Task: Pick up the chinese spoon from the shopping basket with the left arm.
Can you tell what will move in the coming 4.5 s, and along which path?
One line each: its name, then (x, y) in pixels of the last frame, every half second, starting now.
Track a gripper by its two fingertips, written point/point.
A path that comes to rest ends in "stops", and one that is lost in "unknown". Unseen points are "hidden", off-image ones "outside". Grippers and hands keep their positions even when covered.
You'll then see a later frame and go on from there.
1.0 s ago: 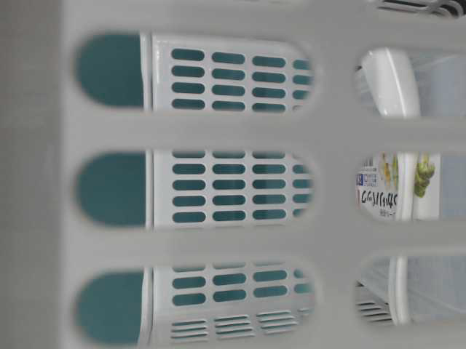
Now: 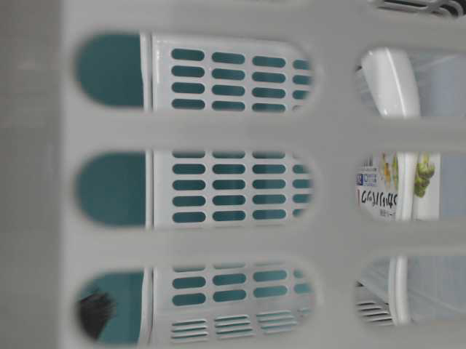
white chinese spoon: (397, 160) (398, 160) (400, 159) (401, 159) hidden hidden hidden hidden (100, 160) (104, 160)
black robot gripper: (111, 300)/(102, 294) (244, 261)/(230, 252) (378, 222)/(358, 211) (461, 198)/(437, 185) outside outside outside (79, 180)/(74, 179) (124, 182)/(119, 176) (129, 174)/(124, 168)

